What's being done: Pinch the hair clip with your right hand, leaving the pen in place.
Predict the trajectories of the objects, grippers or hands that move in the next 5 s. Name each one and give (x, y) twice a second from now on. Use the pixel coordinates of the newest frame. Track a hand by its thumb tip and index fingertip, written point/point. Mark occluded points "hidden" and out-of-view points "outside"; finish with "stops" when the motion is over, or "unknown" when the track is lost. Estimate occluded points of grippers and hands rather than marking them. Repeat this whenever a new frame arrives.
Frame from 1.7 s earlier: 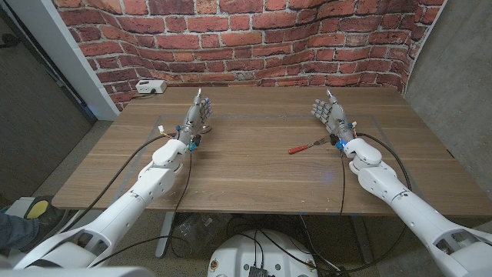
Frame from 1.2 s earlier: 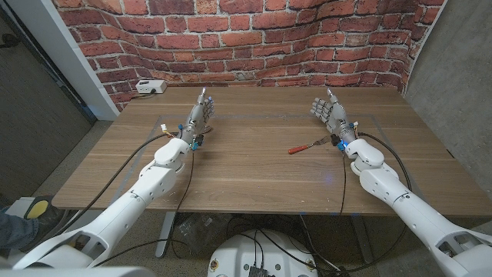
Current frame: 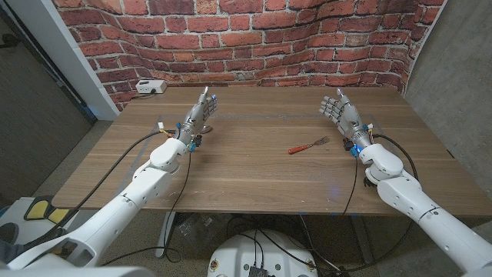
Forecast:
left robot hand: (207, 88)/(214, 96) (207, 88)/(214, 97) (208, 89)/(214, 97) (209, 90)/(215, 97) (210, 90)/(216, 98) (212, 89)/(217, 97) (214, 88)/(219, 96) (219, 86)/(223, 94) (226, 85)/(229, 93) stops
right robot hand: (338, 90)/(325, 99) (351, 92)/(334, 100) (363, 95)/(343, 101) (373, 100)/(352, 105) (383, 106)/(361, 111) (393, 112)/(370, 115) (403, 117)/(378, 120) (411, 124)/(386, 127) (420, 130)/(394, 133) (419, 135)/(396, 137) (415, 139)/(397, 141)

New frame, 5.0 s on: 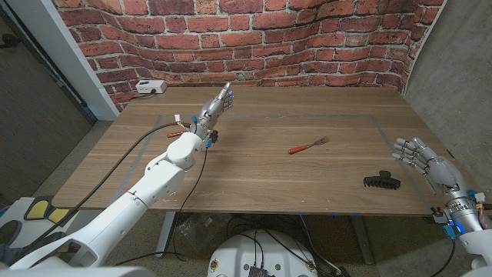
right robot hand: (415, 139)/(397, 141) (407, 145)/(399, 141) (400, 150)/(400, 142) (395, 156)/(401, 142) (393, 161)/(400, 142) (392, 163)/(399, 142) (392, 163)/(397, 141) (391, 165)/(394, 143) (386, 170)/(390, 147) (385, 174)/(388, 150) (384, 176)/(387, 151)

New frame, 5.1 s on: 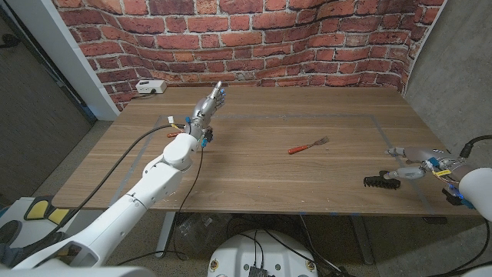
right robot hand: (384, 176)/(387, 152) (382, 179)/(384, 155) (381, 181)/(383, 158) (381, 183)/(382, 162) (381, 184)/(382, 163) (382, 184)/(382, 165) (382, 185)/(382, 167) stops

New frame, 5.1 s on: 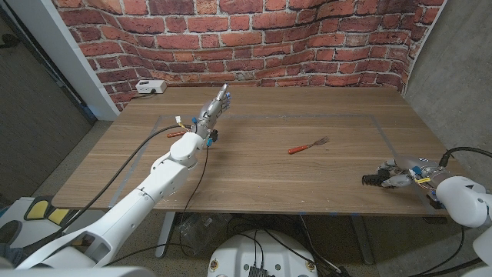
black claw hair clip: (381, 179) (379, 177) (377, 170) (374, 164) (372, 161) (370, 159) (369, 157) (371, 155) stops
right robot hand: (382, 184)/(379, 169) (381, 182)/(378, 167) (380, 175)/(376, 160) (377, 169)/(373, 155) (375, 166)/(371, 152) (373, 163)/(370, 150) (372, 161)/(370, 149) (374, 160)/(372, 147) stops

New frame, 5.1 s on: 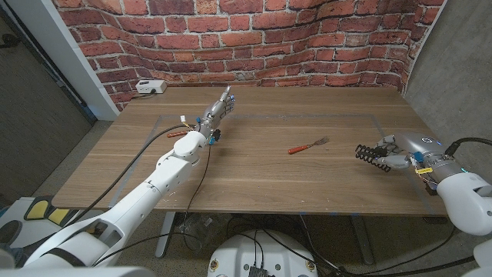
black claw hair clip: (374, 157) (375, 158) (377, 158) (380, 162) (380, 167) (380, 171) (381, 175) (384, 180) stops
right robot hand: (377, 160)/(376, 147) (377, 160)/(377, 147) (379, 161)/(379, 148) (381, 164)/(382, 151) (380, 168)/(384, 156) (380, 172)/(386, 160) (379, 177)/(387, 165) (380, 181)/(389, 169) (380, 183)/(389, 170) stops

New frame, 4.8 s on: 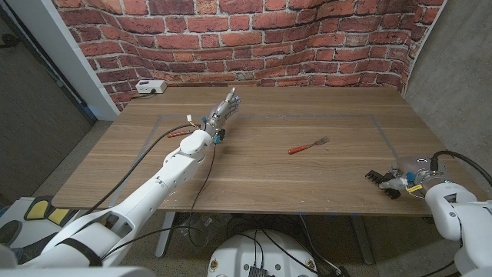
right robot hand: (380, 185)/(390, 172) (378, 187)/(388, 173) (377, 187)/(389, 172) (374, 182)/(391, 165) (371, 168)/(387, 156) (367, 155)/(381, 146) (356, 141)/(367, 134) (346, 127)/(353, 122) (336, 114)/(341, 110) (329, 103)/(331, 103) (325, 93)/(322, 96)

